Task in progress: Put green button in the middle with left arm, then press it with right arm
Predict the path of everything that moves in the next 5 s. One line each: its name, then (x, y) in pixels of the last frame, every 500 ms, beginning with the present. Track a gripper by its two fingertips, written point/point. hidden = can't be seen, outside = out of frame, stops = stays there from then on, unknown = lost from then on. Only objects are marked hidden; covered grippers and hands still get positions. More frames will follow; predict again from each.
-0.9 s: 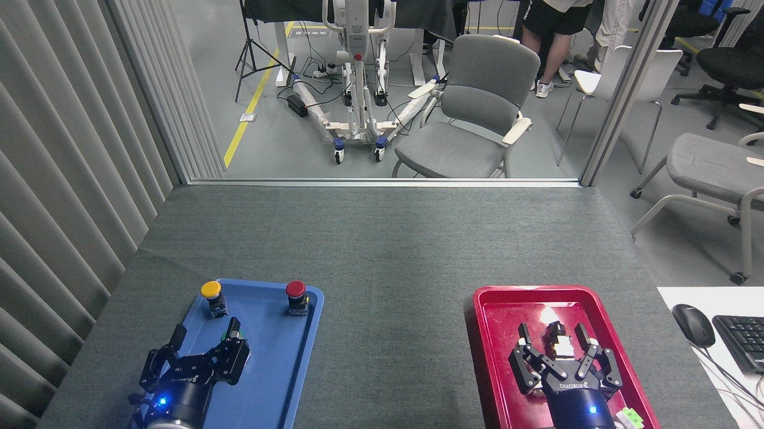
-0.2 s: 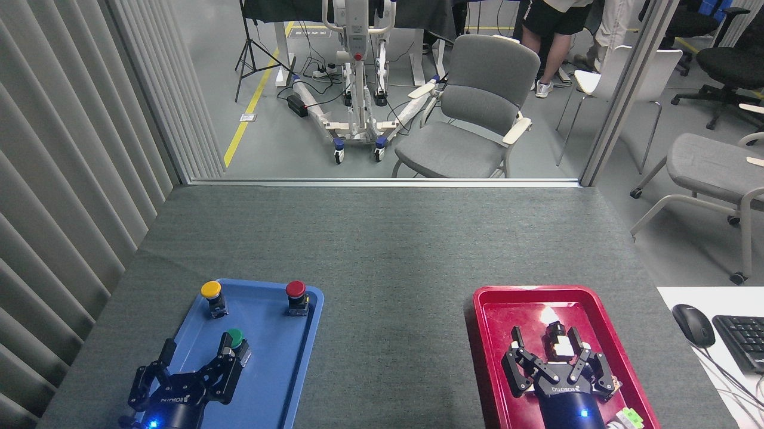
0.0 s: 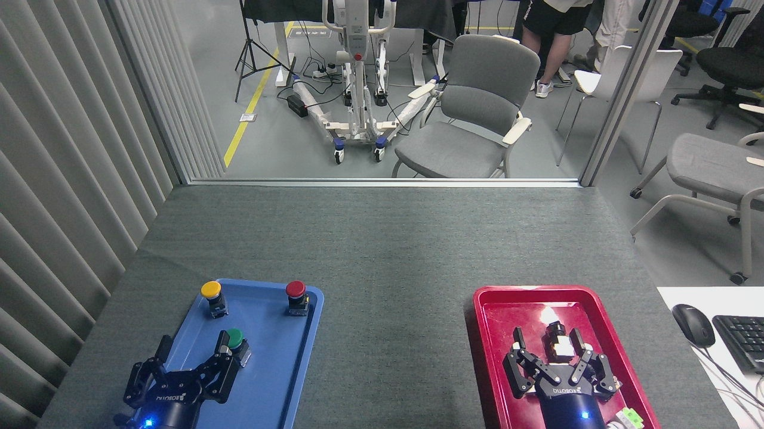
green push button: (235, 347) (235, 347) (235, 347) (235, 347) (246, 338) (306, 322) (388, 344) (386, 357) stops
robot's left gripper: (170, 334)/(222, 330) (173, 340)/(226, 340) (184, 356)/(232, 357) (205, 341)/(246, 344) (248, 334)/(248, 334) (345, 296)/(345, 296) (398, 339)/(398, 339) (370, 330)/(410, 353) (228, 321)/(279, 336) (188, 342)/(240, 343) (168, 348)/(215, 340)
robot's right gripper: (570, 329)/(517, 329) (569, 330)/(516, 331) (569, 331)/(516, 332) (563, 330)/(511, 331) (558, 332)/(506, 333) (555, 334)/(504, 336) (551, 337)/(500, 339) (536, 336)/(487, 339) (466, 320)/(455, 322) (394, 331)/(391, 332) (390, 339)/(385, 341)

